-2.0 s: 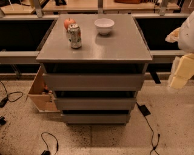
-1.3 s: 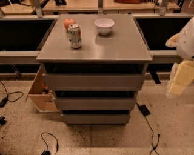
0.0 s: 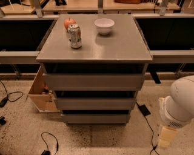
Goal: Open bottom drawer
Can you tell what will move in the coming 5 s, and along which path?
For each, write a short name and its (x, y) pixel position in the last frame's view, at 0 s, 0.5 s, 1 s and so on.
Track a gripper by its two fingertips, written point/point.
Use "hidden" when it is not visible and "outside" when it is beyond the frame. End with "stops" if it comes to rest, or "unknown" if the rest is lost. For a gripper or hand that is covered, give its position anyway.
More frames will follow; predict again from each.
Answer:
white gripper with yellow fingers: (160, 100)/(162, 147) (153, 103)/(155, 148) (145, 112)/(146, 153) (136, 114)/(137, 149) (130, 113)/(131, 144) (129, 113)/(130, 143) (124, 114)/(126, 142) (119, 114)/(122, 140) (117, 114)/(120, 140) (115, 115)/(118, 139) (114, 115)/(116, 137)

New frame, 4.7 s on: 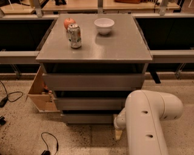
gray drawer: (95, 118) (95, 118) (95, 118) (95, 119) (95, 122) (95, 122) (96, 122) (96, 122) (95, 123) (95, 124) (95, 125)
white gripper with yellow fingers: (115, 115)/(117, 139) (113, 114)/(115, 135) (112, 114)/(114, 132) (114, 116)/(115, 127) (115, 123)/(116, 128) (116, 123)/(117, 128) (116, 123)/(117, 128) (117, 124)/(118, 129) (117, 125)/(118, 131) (118, 127)/(119, 133) (119, 130)/(120, 135)

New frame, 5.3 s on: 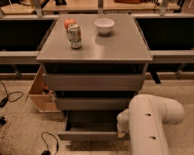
gray drawer: (95, 126) (95, 127) (95, 128) (95, 129) (95, 129) (95, 129) (95, 129) (95, 129) (95, 130) (95, 132) (95, 133)
white gripper with yellow fingers: (119, 132)/(120, 137) (120, 134)/(121, 139) (121, 136)/(122, 142) (122, 138)/(123, 144) (122, 138)/(123, 144) (122, 136)/(123, 146) (122, 131)/(124, 152) (123, 135)/(124, 154) (123, 141)/(124, 153) (123, 146)/(124, 152) (125, 149)/(125, 154)

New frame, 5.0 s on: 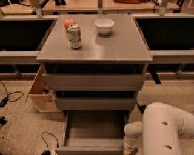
gray drawer: (95, 133) (96, 133) (96, 134) (96, 135) (95, 135) (95, 135) (95, 136) stops
white gripper with yellow fingers: (125, 149)/(125, 154) (125, 149)/(125, 154) (125, 151)/(126, 154) (126, 151)/(127, 154) (125, 152)/(126, 154) (126, 153)/(127, 154) (127, 154)/(128, 154) (127, 154)/(128, 154) (127, 154)/(128, 154) (127, 152)/(128, 154) (127, 146)/(129, 154)

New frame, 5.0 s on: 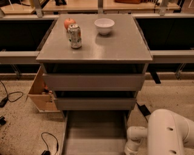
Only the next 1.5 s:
white gripper with yellow fingers: (127, 146)/(129, 154) (127, 144)/(130, 154) (127, 142)/(130, 154) (127, 141)/(131, 154)

